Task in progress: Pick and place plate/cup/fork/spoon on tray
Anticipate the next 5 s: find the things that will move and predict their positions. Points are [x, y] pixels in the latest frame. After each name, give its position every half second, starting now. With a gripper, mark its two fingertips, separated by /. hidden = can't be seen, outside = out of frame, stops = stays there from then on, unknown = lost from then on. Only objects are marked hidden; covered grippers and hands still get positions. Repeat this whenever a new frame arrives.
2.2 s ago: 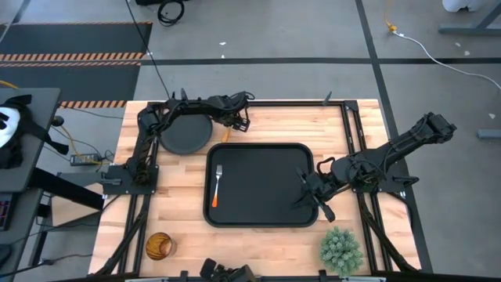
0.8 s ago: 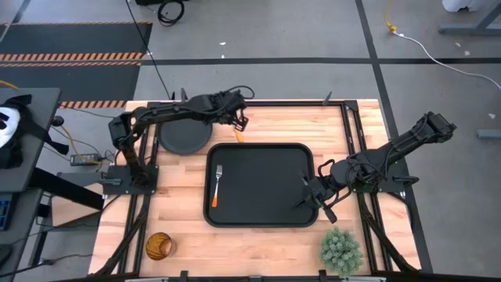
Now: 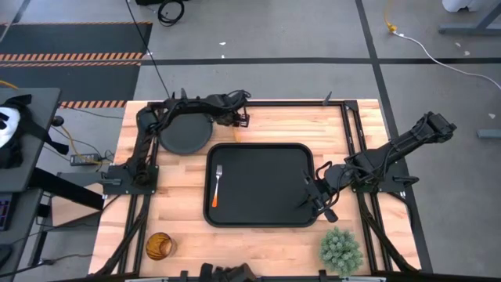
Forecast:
spoon with orange handle: [234, 125] [230, 124] [229, 124] [229, 124] [229, 125] [229, 125] [229, 125] [229, 125] [230, 126] [230, 127] [235, 150]
robot's left gripper: [229, 122]/[236, 123] [229, 122]/[235, 123] [230, 122]/[230, 122] [230, 122]/[230, 122] [229, 117]/[229, 117] [230, 116]/[230, 117] [226, 123]/[232, 124] [227, 125]/[233, 127] [229, 127]/[231, 127] [228, 125]/[230, 126] [238, 142]/[240, 143]

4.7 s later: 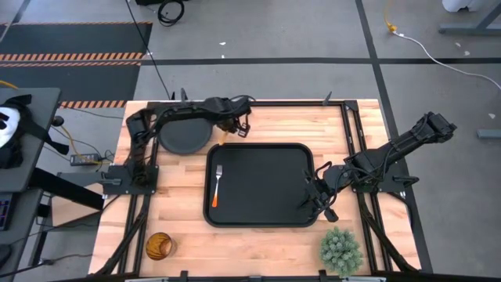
spoon with orange handle: [230, 128] [239, 165] [235, 181] [231, 190] stops
robot's left gripper: [231, 127]/[233, 128] [241, 160]/[243, 161] [234, 186]/[236, 186] [227, 190]/[230, 191] [226, 188]/[229, 188] [224, 186]/[231, 186] [226, 181]/[235, 183] [228, 168]/[238, 171] [197, 139]/[208, 141] [203, 136]/[212, 138] [202, 135]/[211, 136]

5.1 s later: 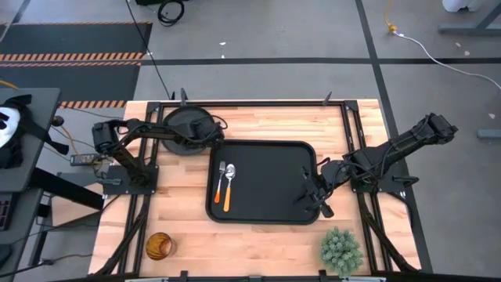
dark round plate: [187, 131] [188, 131] [187, 131] [185, 131] [184, 131] [184, 131] [183, 130] [186, 132] [210, 118] [235, 122] [250, 146]
robot's left gripper: [202, 136]/[211, 138] [207, 135]/[215, 137] [221, 123]/[230, 124] [215, 130]/[224, 132] [221, 123]/[229, 126] [207, 131]/[215, 133] [206, 135]/[212, 136] [209, 136]/[210, 136] [233, 126]/[233, 127] [261, 144]/[261, 144] [277, 175]/[277, 176]
robot's right gripper: [294, 204]/[294, 204] [294, 204]/[294, 204] [294, 204]/[294, 204] [294, 204]/[294, 204] [295, 204]/[295, 204] [296, 204]/[296, 204] [296, 204]/[296, 204] [296, 204]/[296, 204] [296, 204]/[296, 204] [295, 197]/[295, 196] [301, 186]/[301, 186]

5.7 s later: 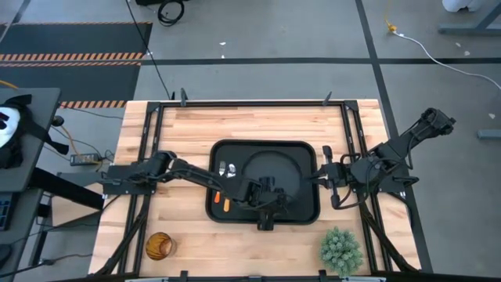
robot's left gripper: [277, 204]/[277, 205] [275, 210]/[275, 210] [274, 214]/[274, 217] [269, 214]/[269, 218] [227, 237]/[230, 243] [193, 261]/[206, 272] outside [159, 260]/[173, 270] [160, 248]/[174, 258] [161, 249]/[175, 259] [170, 255]/[176, 260]
robot's right gripper: [304, 180]/[304, 179] [303, 191]/[303, 191] [304, 196]/[304, 195] [305, 196]/[305, 196] [305, 195]/[305, 195] [299, 191]/[299, 191] [290, 189]/[289, 189] [284, 189]/[284, 188] stops

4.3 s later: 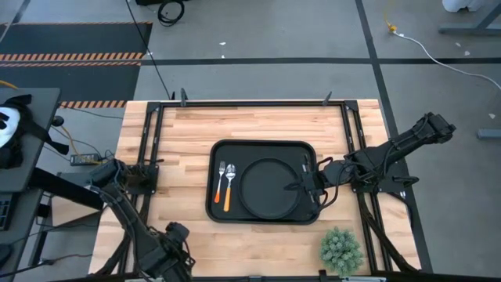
amber glass cup: hidden hidden hidden hidden hidden [268, 149] [266, 146] [261, 144] [248, 145] stops
robot's left gripper: [164, 246]/[177, 256] [164, 251]/[175, 260] [178, 254]/[179, 254] [210, 224]/[211, 225] [244, 175]/[245, 176] [274, 156]/[274, 157] [291, 152]/[291, 153] [259, 148]/[259, 149] [246, 156]/[246, 157] stops
robot's right gripper: [285, 189]/[285, 188] [285, 189]/[285, 188] [285, 190]/[285, 189] [297, 205]/[297, 205] [307, 201]/[307, 201] [320, 180]/[320, 179] [318, 172]/[318, 172] [313, 174]/[313, 174] stops

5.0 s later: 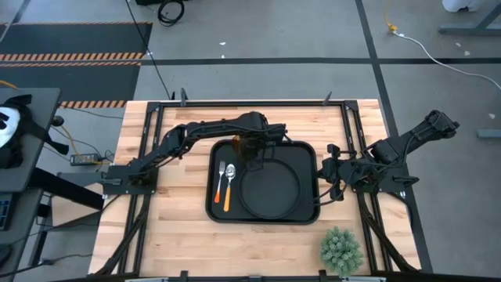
robot's left gripper: [246, 156]/[246, 157] [246, 157]/[246, 159] [246, 157]/[246, 159] [246, 155]/[247, 157] [240, 150]/[240, 153] [238, 152]/[238, 155] [210, 151]/[211, 151] [202, 154]/[202, 154] [205, 157]/[206, 158] [207, 158]/[208, 159] [213, 166]/[213, 166]
robot's right gripper: [314, 176]/[314, 176] [314, 176]/[314, 176] [314, 176]/[314, 176] [311, 174]/[311, 174] [288, 182]/[288, 181] [268, 178]/[268, 178] [252, 170]/[251, 164] [242, 161]/[243, 150] [245, 162]/[245, 155] [248, 158]/[248, 157] [287, 155]/[287, 154]

